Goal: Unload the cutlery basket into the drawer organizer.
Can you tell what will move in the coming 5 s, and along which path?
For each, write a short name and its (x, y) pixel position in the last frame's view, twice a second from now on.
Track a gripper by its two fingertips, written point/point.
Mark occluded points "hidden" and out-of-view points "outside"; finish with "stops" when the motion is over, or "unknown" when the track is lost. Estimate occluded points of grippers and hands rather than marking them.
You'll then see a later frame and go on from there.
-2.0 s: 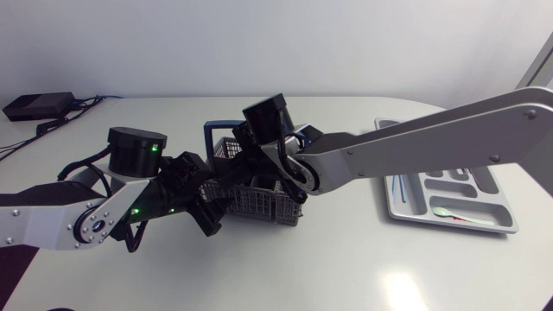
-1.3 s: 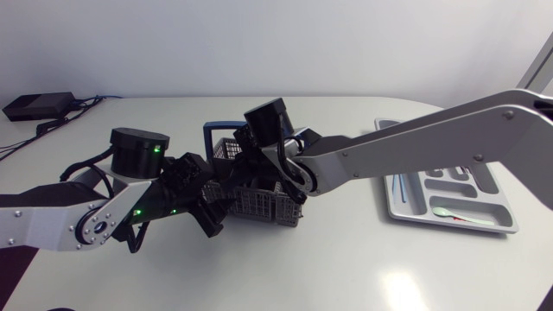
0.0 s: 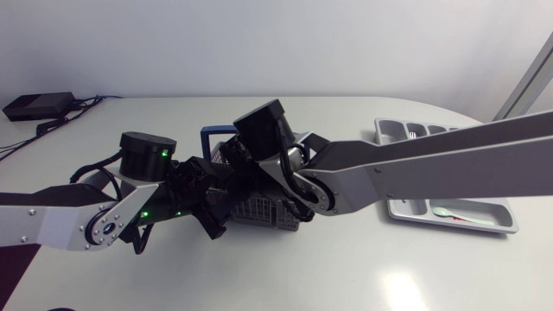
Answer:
robot's right gripper: (229, 180)/(230, 179) (231, 176)/(233, 175) (231, 164)/(233, 163) (271, 121)/(272, 121) (274, 154)/(279, 152) (281, 182)/(292, 179) (276, 181)/(292, 181) (272, 172)/(284, 173) (273, 175)/(281, 176) (268, 166)/(271, 166) (262, 172)/(262, 172)

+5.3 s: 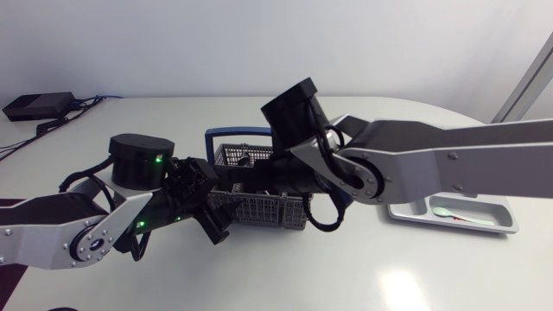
gray cutlery basket with blue handle: (260, 184) (261, 184) (261, 184) (261, 184) (261, 184) (261, 184) (261, 184) (262, 183) (264, 183) (271, 189) (279, 198)
white plastic spoon: (269, 194) (297, 170) (339, 157) (437, 182) (481, 201) (475, 215) (472, 218) stops
robot's left gripper: (223, 174)/(244, 203) (222, 174)/(243, 203) (223, 174)/(244, 203) (221, 175)/(242, 204) (219, 179)/(240, 210) (198, 175)/(221, 203) (182, 178)/(205, 202) (188, 185)/(202, 199) (209, 202)/(212, 205) (216, 196)/(217, 197) (225, 184)/(225, 185)
robot's right gripper: (261, 176)/(261, 176) (270, 138)/(270, 138) (348, 127)/(348, 127) (441, 157)/(441, 157) (479, 187)/(479, 187) (462, 208)/(473, 208) (422, 188)/(452, 185) (345, 169)/(364, 168) (312, 147)/(313, 147) (304, 155)/(304, 155) (322, 181)/(322, 181)

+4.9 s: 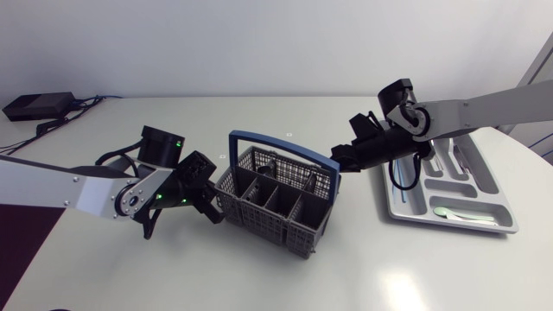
gray cutlery basket with blue handle: (277, 196) (286, 206) (286, 206) (283, 201) (275, 199) (267, 197) (265, 197) (265, 196) (265, 194) (266, 191) (268, 188)
robot's left gripper: (222, 188)/(223, 189) (215, 170)/(215, 170) (230, 202)/(230, 203) (236, 190)/(237, 191) (221, 169)/(221, 169) (201, 185)/(201, 186) (219, 231)/(219, 231) (230, 235)/(230, 235) (218, 203)/(219, 203) (221, 180)/(221, 180) (205, 170)/(206, 171)
robot's right gripper: (320, 174)/(320, 174) (339, 195)/(339, 195) (352, 202)/(352, 202) (334, 215)/(334, 215) (300, 234)/(300, 234) (328, 173)/(328, 173) (322, 155)/(322, 155) (305, 153)/(305, 153) (315, 165)/(315, 165) (325, 190)/(325, 190) (326, 191)/(327, 191)

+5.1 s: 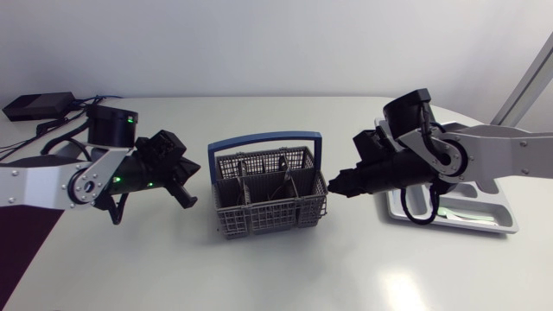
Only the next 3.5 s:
robot's left gripper: (200, 166)/(201, 167) (195, 174)/(200, 182) (223, 224)/(224, 228) (224, 213)/(225, 216) (220, 196)/(224, 201) (238, 175)/(244, 179) (231, 176)/(238, 179) (231, 173)/(239, 177)
robot's right gripper: (328, 191)/(330, 191) (332, 195)/(337, 194) (331, 195)/(335, 194) (333, 196)/(337, 195) (333, 199)/(337, 198) stops

